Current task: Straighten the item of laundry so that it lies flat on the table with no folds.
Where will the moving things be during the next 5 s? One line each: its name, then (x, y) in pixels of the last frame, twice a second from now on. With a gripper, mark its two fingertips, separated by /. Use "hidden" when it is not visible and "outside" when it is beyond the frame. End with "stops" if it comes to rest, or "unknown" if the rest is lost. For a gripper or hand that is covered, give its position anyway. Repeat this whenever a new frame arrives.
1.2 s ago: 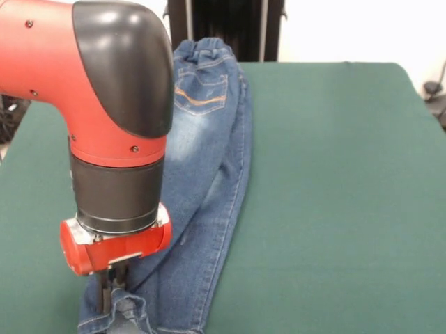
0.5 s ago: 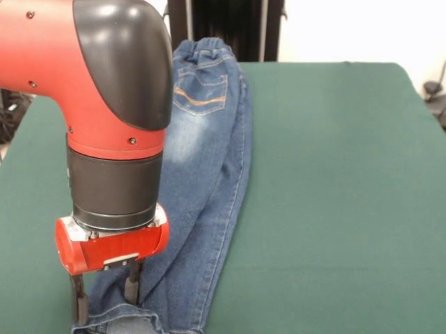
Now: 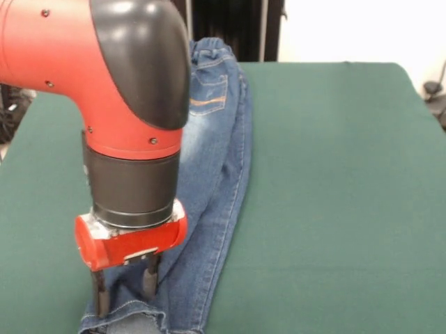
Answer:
gripper: (144, 303)/(108, 316) (178, 259)/(148, 273) (177, 250)/(147, 265) (148, 308)/(108, 322) outside (172, 319)/outside (259, 264)/(229, 284) (242, 279)/(208, 299) (202, 259)/(167, 277) (175, 234)/(141, 250) (169, 240)/(135, 255)

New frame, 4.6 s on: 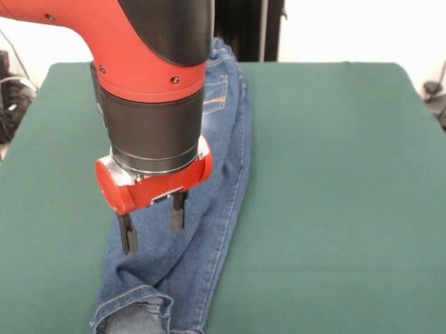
gripper: (174, 234)/(140, 249) (168, 243)/(134, 258) (170, 263)/(139, 277) (177, 277)/(149, 291) (176, 279)/(147, 294) (177, 275)/(148, 289) (168, 265)/(138, 279) (158, 253)/(125, 266) (150, 237)/(117, 250) (156, 212)/(124, 224) (152, 188)/(123, 199)

